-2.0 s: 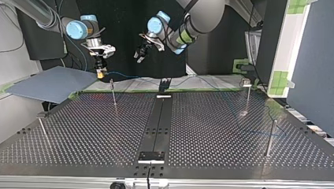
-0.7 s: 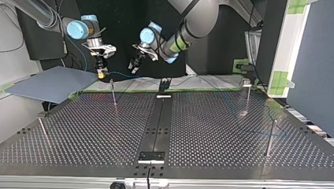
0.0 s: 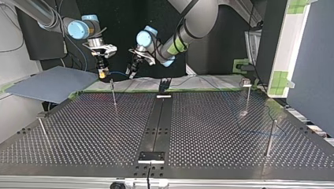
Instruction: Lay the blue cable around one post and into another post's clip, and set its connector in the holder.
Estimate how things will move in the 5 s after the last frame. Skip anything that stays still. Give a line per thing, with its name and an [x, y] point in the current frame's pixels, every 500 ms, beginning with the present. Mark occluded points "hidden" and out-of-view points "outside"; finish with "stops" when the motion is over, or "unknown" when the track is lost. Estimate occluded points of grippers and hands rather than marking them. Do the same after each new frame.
robot's left gripper: [129, 75] [129, 76] [128, 78] [129, 78] [131, 76] [127, 74] [125, 72] [123, 74] [121, 75] [120, 79] [121, 84]
robot's right gripper: [104, 74] [105, 74] [106, 74] [106, 74] [104, 72] [103, 69] [101, 70] [100, 69] [98, 72] [94, 78] [92, 78]

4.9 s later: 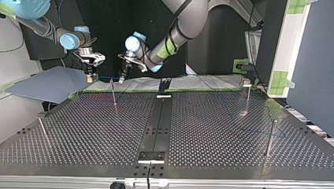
blue cable with connector: [215, 90] [213, 94] [212, 94] [211, 94] [211, 95] [209, 98] [209, 99] [209, 98] [210, 96] stops
robot's left gripper: [121, 82] [125, 87] [127, 88] [130, 89] [131, 91] [134, 95] [135, 96] [135, 96] [125, 89] [118, 87] [123, 85]
robot's right gripper: [92, 78] [92, 80] [90, 84] [87, 86] [85, 88] [83, 90] stops

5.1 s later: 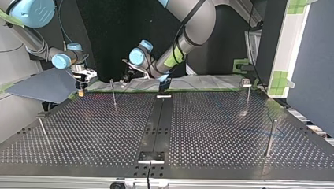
robot's left gripper: [122, 85] [118, 81] [119, 79] [119, 80] [119, 80] [113, 77] [115, 73] [129, 87] [132, 83] [140, 78] [147, 70]

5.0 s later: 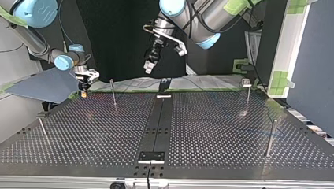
blue cable with connector: [210, 95] [210, 95] [210, 95] [209, 95] [208, 97] [203, 101] [197, 105] [194, 106] [192, 106] [190, 105] [188, 105]
robot's left gripper: [147, 70] [155, 61] [164, 51] [173, 39] [177, 34] stops
robot's right gripper: [86, 93] [87, 93] [87, 93] [85, 98] [85, 105] [80, 113] [69, 121] [69, 114] [62, 110] [54, 107] [49, 105]

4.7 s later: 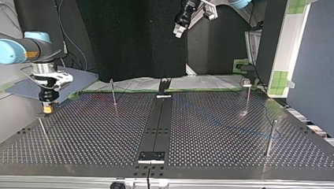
robot's right gripper: [51, 107] [48, 105] [39, 105] [39, 105] [38, 108] [38, 110] [43, 109] [42, 111] stops

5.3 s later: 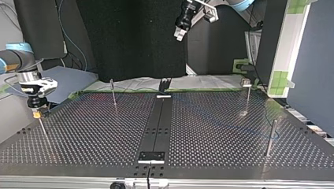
robot's right gripper: [40, 112] [42, 113] [43, 113] [43, 113] [41, 113] [38, 112] [33, 111] [26, 107] [24, 100] [16, 97] [41, 94]

